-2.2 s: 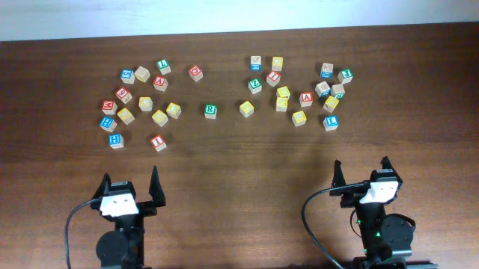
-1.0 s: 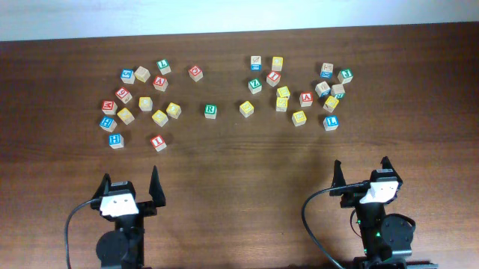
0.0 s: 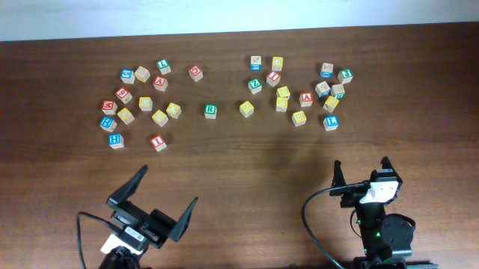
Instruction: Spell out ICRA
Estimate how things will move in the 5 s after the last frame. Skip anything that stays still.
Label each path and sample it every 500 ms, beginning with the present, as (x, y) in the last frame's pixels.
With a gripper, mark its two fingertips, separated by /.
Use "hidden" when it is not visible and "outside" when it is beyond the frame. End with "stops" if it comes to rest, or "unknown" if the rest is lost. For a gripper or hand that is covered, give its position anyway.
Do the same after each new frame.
robot's left gripper: (146, 164)/(190, 191) (123, 131)/(169, 145) (125, 144)/(163, 138) (126, 139)/(162, 127) (120, 156)/(153, 135) (131, 162)/(164, 143) (132, 158)/(164, 139) (132, 162)/(164, 143) (141, 161)/(169, 144) (148, 154)/(170, 141) (151, 148)/(163, 141)

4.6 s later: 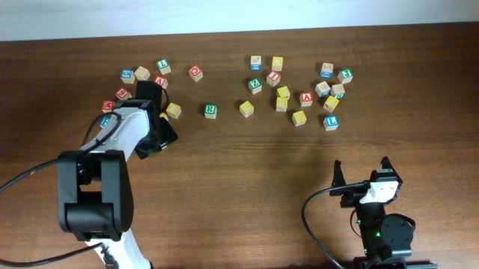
red letter I block: (159, 144) (159, 143) (162, 144) (190, 155) (220, 165) (224, 164) hidden hidden hidden hidden hidden
robot's left gripper: (148, 153)/(168, 142) (152, 147)/(163, 142) (153, 150)/(160, 147) (191, 157)/(198, 155) (218, 168)/(227, 168) (211, 165)/(230, 163) (215, 168)/(228, 165) (219, 166)/(226, 164) (218, 165)/(226, 165) (207, 159)/(216, 159) (207, 158)/(215, 158)

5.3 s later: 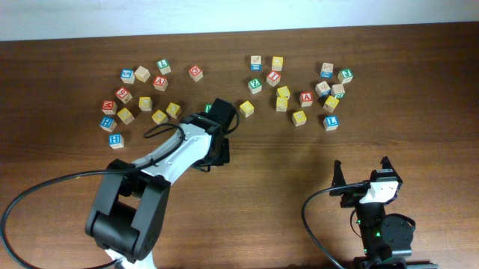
robot's left gripper: (206, 160)/(215, 160) (205, 160)/(215, 160) (204, 161)/(216, 160) (199, 154)/(220, 154) (145, 123)/(180, 112) (134, 124)/(168, 111) (138, 122)/(172, 110) (142, 113)/(172, 104) (139, 110)/(171, 99) (124, 113)/(155, 99) (121, 111)/(154, 97)

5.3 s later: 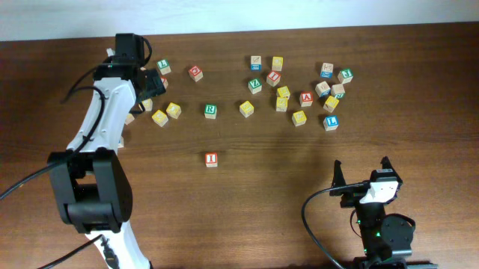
yellow letter C block: (146, 104) hidden hidden hidden hidden (163, 105) (239, 148) (233, 157) (226, 157) (224, 161) (224, 162)
robot's left gripper: (119, 100)/(152, 88) (138, 96)/(165, 96) (141, 104)/(163, 103) (146, 102)/(158, 102) (146, 99)/(153, 99) (160, 101)/(166, 99) (238, 143)/(244, 143) (229, 156)/(235, 156) (223, 154)/(229, 154) (218, 154)/(227, 153) (214, 133)/(219, 132)

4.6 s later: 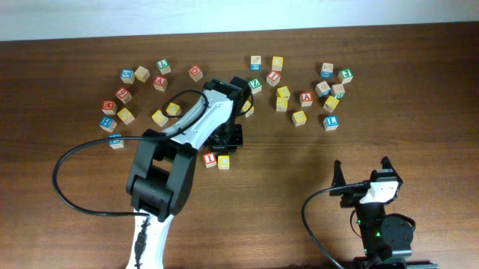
robot's left gripper: (218, 154)/(227, 154) (204, 134)/(205, 134) (205, 149)/(205, 149) (208, 151)/(208, 151) (208, 156)/(208, 156) (191, 145)/(191, 145) (196, 167)/(196, 167) (199, 164)/(199, 164) (200, 161)/(200, 161) stops

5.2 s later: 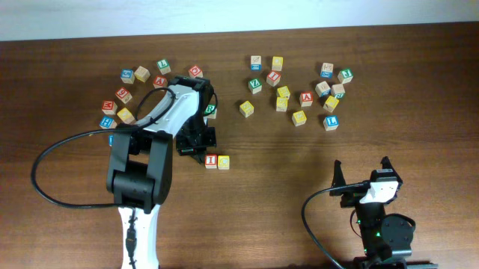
robot's left gripper: (202, 163)/(202, 163) (204, 163)/(204, 163) (179, 146)/(179, 146) (161, 108)/(161, 108) (153, 114)/(177, 109) (139, 93)/(179, 85) (152, 89)/(180, 83) (189, 99)/(217, 97) (199, 108)/(223, 108) (203, 107)/(220, 107) (205, 111)/(216, 111)

